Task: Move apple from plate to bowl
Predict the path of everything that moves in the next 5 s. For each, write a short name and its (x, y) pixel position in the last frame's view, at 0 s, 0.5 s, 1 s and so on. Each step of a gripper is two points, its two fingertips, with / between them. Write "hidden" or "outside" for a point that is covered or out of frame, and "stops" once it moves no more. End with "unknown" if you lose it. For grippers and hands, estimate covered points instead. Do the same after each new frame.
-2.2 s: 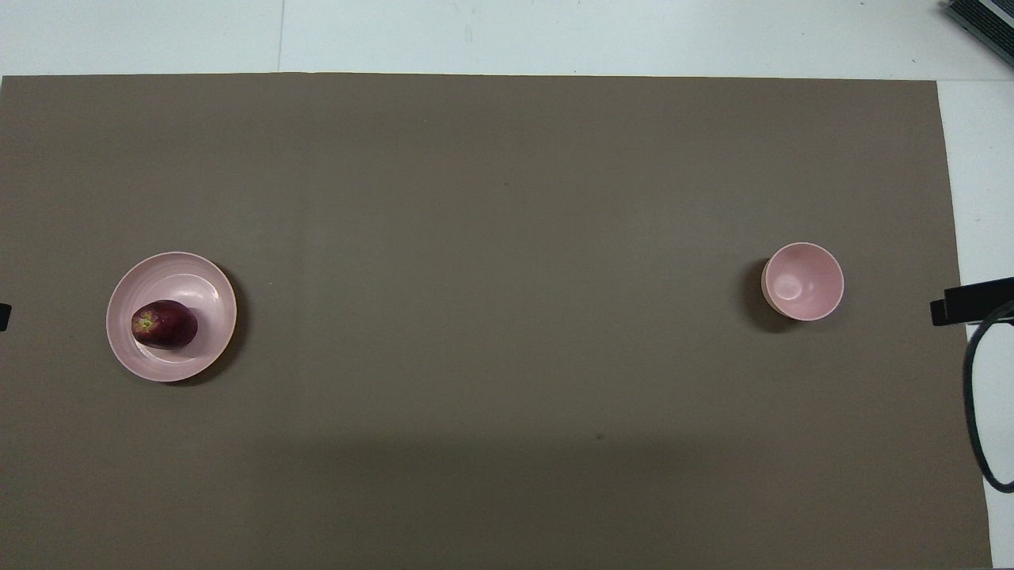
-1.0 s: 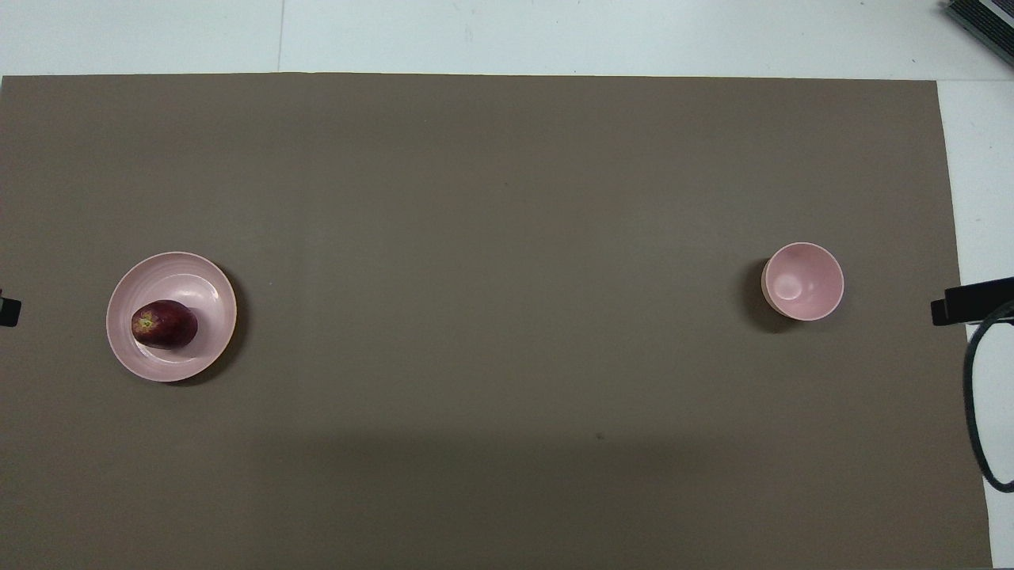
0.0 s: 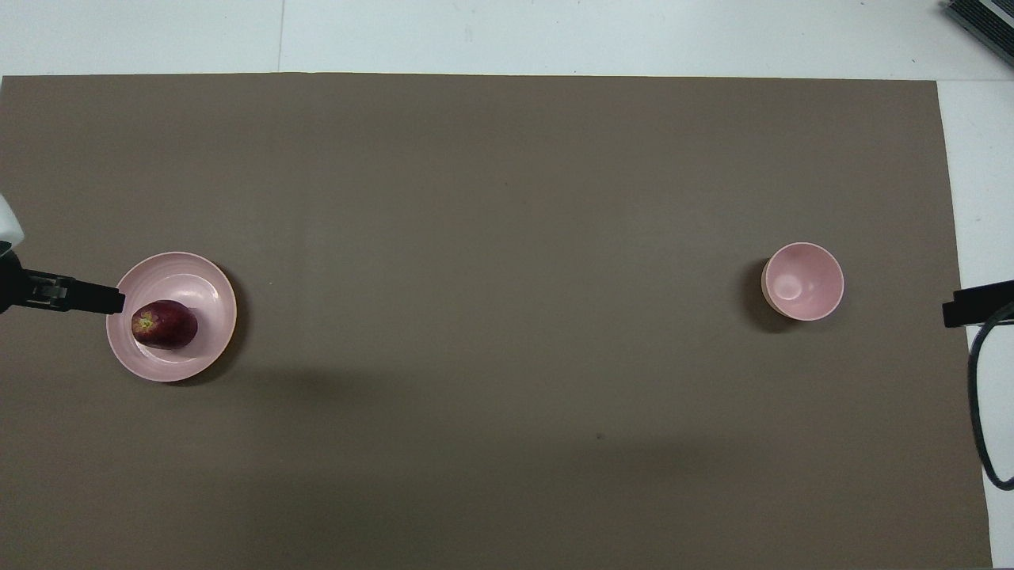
dark red apple: (165, 325) (165, 325) (165, 325) (165, 325) (162, 323) (166, 298) (281, 288) (420, 284) (464, 282) (587, 289) (611, 293)
robot's left gripper: (110, 301)/(32, 290) (136, 304)/(70, 294) (159, 307)/(99, 297) (180, 316)/(124, 309) (177, 316)/(133, 310) (173, 294)/(128, 290) (289, 265)/(247, 270) (432, 260)/(395, 277) (549, 256)/(513, 278) (609, 266)/(571, 288) (626, 277)/(586, 298)
robot's right gripper: outside/(947, 315) outside/(927, 320) (988, 333)/(896, 336) (963, 338)/(875, 341) (962, 339)/(875, 342) (962, 339)/(875, 342) (933, 347)/(851, 338) (878, 361)/(813, 331) (792, 357)/(747, 310) (751, 354)/(718, 291) (720, 342)/(687, 274)

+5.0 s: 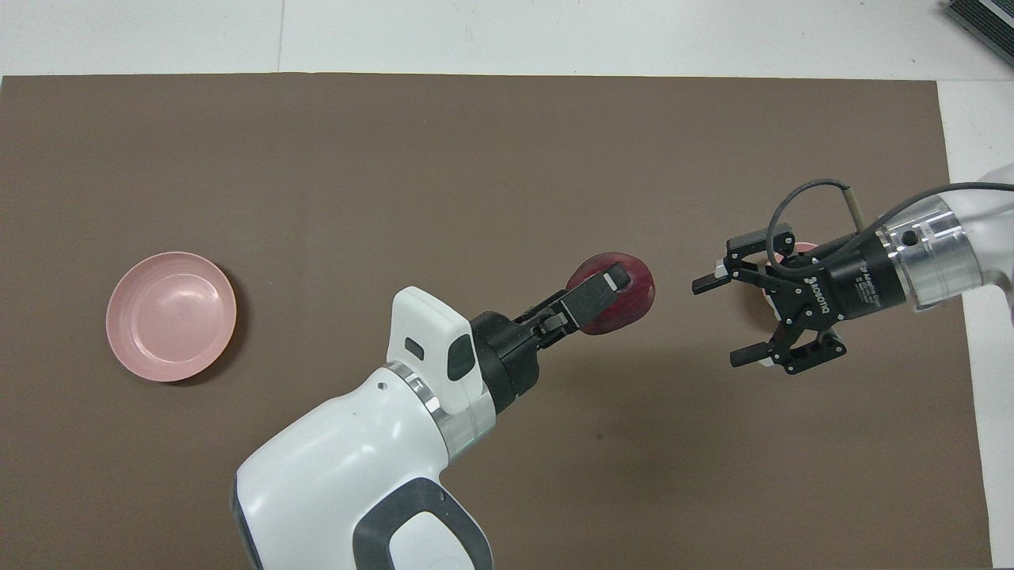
dark red apple: (612, 293) (619, 301) (620, 302) (622, 303) (624, 304) (621, 303) (628, 303) (655, 303) (699, 304) (769, 298) (818, 283)
robot's left gripper: (628, 278)/(587, 299) (627, 278)/(587, 298) (629, 279)/(589, 299) (632, 282)/(591, 301) (632, 282)/(591, 301) (629, 279)/(589, 299) (633, 280)/(591, 301) (634, 279)/(583, 306) (597, 261)/(552, 292) (562, 270)/(518, 297) (518, 264)/(476, 289)
robot's right gripper: (719, 338)/(688, 269) (683, 321)/(649, 250) (666, 324)/(632, 253) (659, 322)/(626, 248) (646, 327)/(611, 257) (639, 322)/(611, 265) (643, 323)/(615, 267) (661, 314)/(636, 258) (714, 311)/(679, 269) (797, 293)/(753, 274) (852, 261)/(802, 261)

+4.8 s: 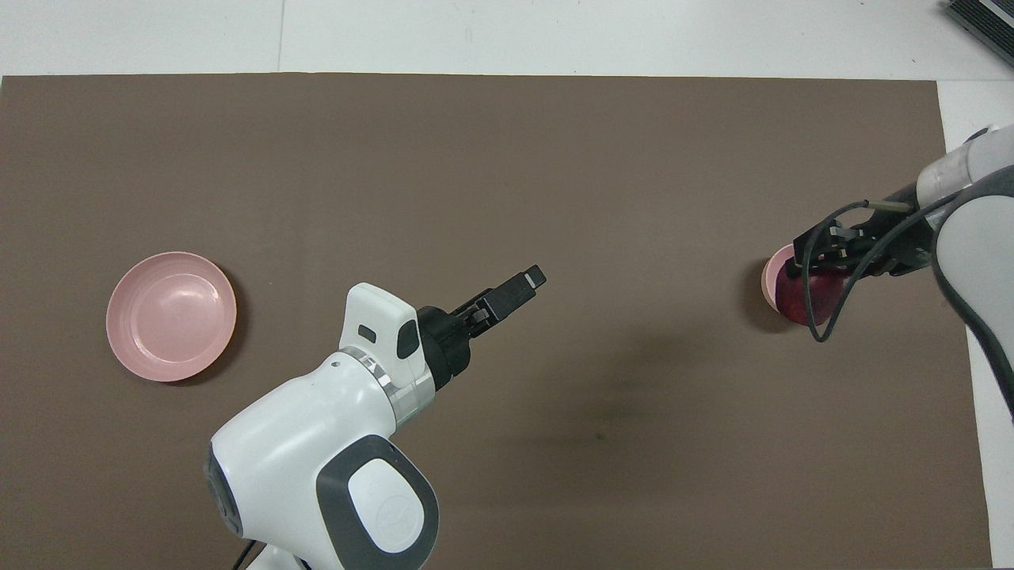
dark red apple: (810, 291) (833, 268) (824, 270) (825, 280) (817, 277) (812, 277) (808, 279) stops
robot's left gripper: (534, 271)/(491, 297) (484, 251)/(441, 275) (420, 249)/(374, 267) (334, 268)/(279, 274) (230, 273)/(159, 269) (114, 278)/(19, 272) (61, 278)/outside (41, 300)/outside (40, 306)/outside (28, 303)/outside (28, 303)/outside
robot's right gripper: (840, 273)/(791, 268) (853, 243)/(804, 251) (844, 245)/(798, 254) (841, 258)/(797, 267) (832, 253)/(789, 262) (830, 255)/(787, 264) (824, 256)/(782, 265) (822, 257)/(781, 266) stops

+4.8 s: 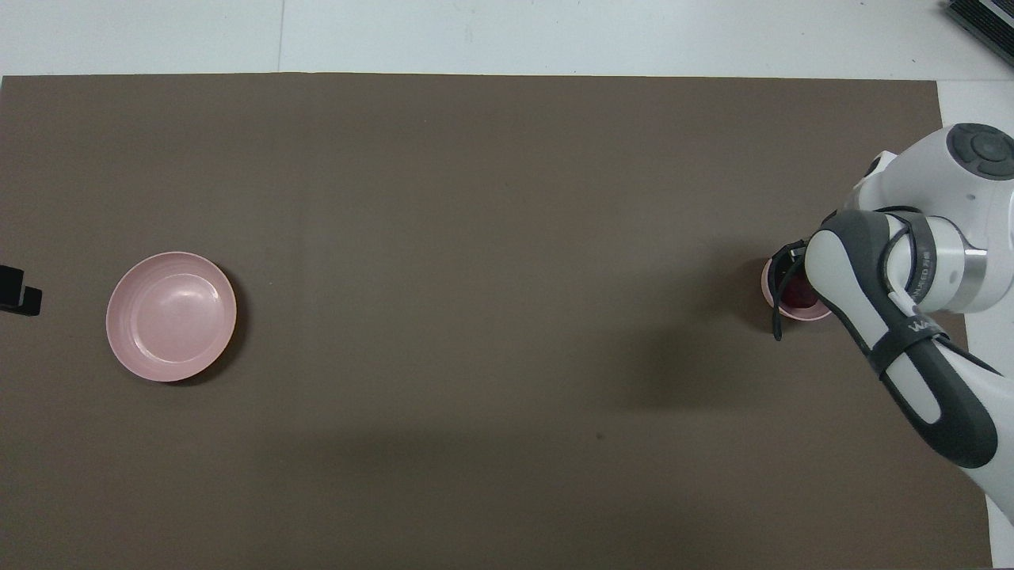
robot's right gripper: (817, 261)/(776, 269) (816, 261)/(775, 269) (816, 261)/(775, 269) (822, 259)/(772, 269) (826, 255)/(773, 265) (834, 239)/(773, 241) (850, 246)/(782, 245) (937, 267)/(854, 264) (991, 289)/(899, 286) (996, 293)/(901, 291) outside/(918, 316)

